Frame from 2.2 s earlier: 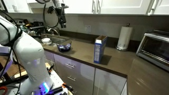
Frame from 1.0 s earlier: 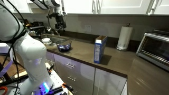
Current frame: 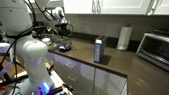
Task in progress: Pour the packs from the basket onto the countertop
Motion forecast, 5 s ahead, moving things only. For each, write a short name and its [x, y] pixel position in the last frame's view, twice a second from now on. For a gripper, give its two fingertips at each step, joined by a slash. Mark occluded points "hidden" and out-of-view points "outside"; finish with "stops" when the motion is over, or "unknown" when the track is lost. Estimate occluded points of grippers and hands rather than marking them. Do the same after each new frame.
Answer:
black wire mesh basket: [64, 45] [64, 45] [64, 45] [64, 45] [63, 45] [63, 44] [65, 41] [67, 38] [68, 37] [68, 36] [68, 34]
blue snack pack: [68, 46] [68, 46] [68, 46] [68, 46] [67, 46] [66, 44] [67, 41] [69, 38] [70, 38] [70, 38] [71, 37]
blue snack pack: [66, 48] [66, 48] [66, 48] [66, 48] [65, 47] [65, 46] [66, 43] [68, 39] [69, 39] [69, 39] [69, 38]
blue snack pack: [61, 47] [61, 47] [61, 47] [61, 47] [60, 47] [60, 45] [63, 42] [64, 37] [65, 38] [65, 38] [65, 36]
blue snack pack: [63, 48] [63, 48] [63, 48] [63, 48] [62, 47] [62, 46] [64, 43] [66, 39] [67, 39] [67, 39] [67, 37]
blue snack pack: [64, 48] [64, 48] [64, 48] [64, 48] [64, 48] [63, 47] [65, 44] [67, 40] [68, 40] [68, 40] [68, 38]
blue snack pack: [65, 47] [65, 47] [65, 47] [65, 47] [64, 46] [64, 45] [66, 42] [67, 37] [68, 38] [68, 38] [68, 36]
gripper: [69, 38]/[63, 39] [66, 39]/[59, 39] [59, 42]/[51, 42] [59, 45]/[52, 46] [59, 46]/[55, 47] [57, 45]/[56, 45] [58, 40]/[58, 40] [61, 37]/[60, 37] [62, 37]/[62, 37] [62, 36]/[62, 36] [61, 34]/[61, 34]

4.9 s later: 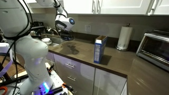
black wire mesh basket: [68, 35] [67, 32] [68, 31] [70, 30] [71, 29] [70, 28] [70, 26] [70, 25] [70, 23] [70, 23] [71, 26]
blue snack pack: [71, 37] [71, 35] [75, 45] [76, 46] [76, 46] [76, 46] [76, 46] [76, 46] [76, 47] stops
blue snack pack: [69, 38] [69, 35] [70, 33] [70, 33] [71, 34] [73, 39] [74, 44] [74, 45] stops
blue snack pack: [65, 37] [65, 34] [65, 33] [66, 32] [66, 32] [66, 31] [66, 29] [66, 28] [66, 28] [68, 31] [66, 36]
blue snack pack: [67, 38] [67, 35] [67, 34] [68, 33] [68, 33] [68, 32] [68, 30] [68, 30] [68, 31] [70, 46] [70, 47]
blue snack pack: [68, 39] [67, 36] [68, 35] [69, 34] [69, 34] [68, 33] [69, 31] [69, 30] [69, 32] [72, 44] [73, 44]
blue snack pack: [68, 37] [68, 34] [68, 33] [69, 33] [70, 33] [69, 32] [69, 30] [69, 30] [70, 31] [75, 44] [75, 44]
gripper: [62, 35]/[61, 34] [61, 31]/[61, 31] [62, 29]/[61, 29] [64, 27]/[63, 27] [64, 26]/[64, 26] [64, 25]/[63, 25] [63, 23]/[63, 23] [63, 21]/[62, 21] [62, 19]/[62, 19] stops

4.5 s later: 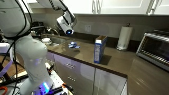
black wire mesh basket: [70, 23] [71, 26] [73, 28] [74, 31] [76, 32] [76, 34] [75, 35] [75, 37] [75, 37] [76, 41] [77, 41]
blue snack pack: [77, 47] [77, 47] [77, 47] [77, 47] [77, 47] [77, 47] [77, 47] [77, 47] [78, 47] [79, 47] [81, 48]
blue snack pack: [68, 31] [66, 36] [65, 41] [64, 45] stops
gripper: [62, 20]/[62, 19] [63, 20]/[62, 20] [65, 24]/[64, 24] [68, 29]/[67, 29] [69, 31]/[69, 31] [69, 34]/[69, 34] [68, 39]/[68, 39] [68, 39]/[68, 39] [69, 39]/[68, 39] [72, 43]/[72, 44] [74, 45]/[73, 46]

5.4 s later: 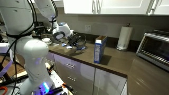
black wire mesh basket: [79, 42] [79, 42] [78, 42] [76, 42] stops
blue snack pack: [79, 48] [79, 48] [78, 48] [76, 48] [75, 48] [75, 48] stops
gripper: [75, 46]/[75, 46] [75, 46]/[75, 46] [75, 46]/[74, 46] [72, 46]/[72, 46] [72, 46]/[71, 46] [71, 45]/[71, 46] [71, 46]/[71, 46] [72, 46]/[72, 46] stops

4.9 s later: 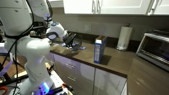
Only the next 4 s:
black wire mesh basket: [75, 42] [75, 42] [74, 42] [73, 42] [73, 42] [74, 40] [70, 37] [69, 36] [68, 35]
gripper: [72, 47]/[72, 47] [72, 47]/[72, 47] [72, 47]/[72, 47] [72, 47]/[72, 48] [72, 47]/[72, 48] [73, 45]/[73, 45] [69, 41]/[69, 41] stops

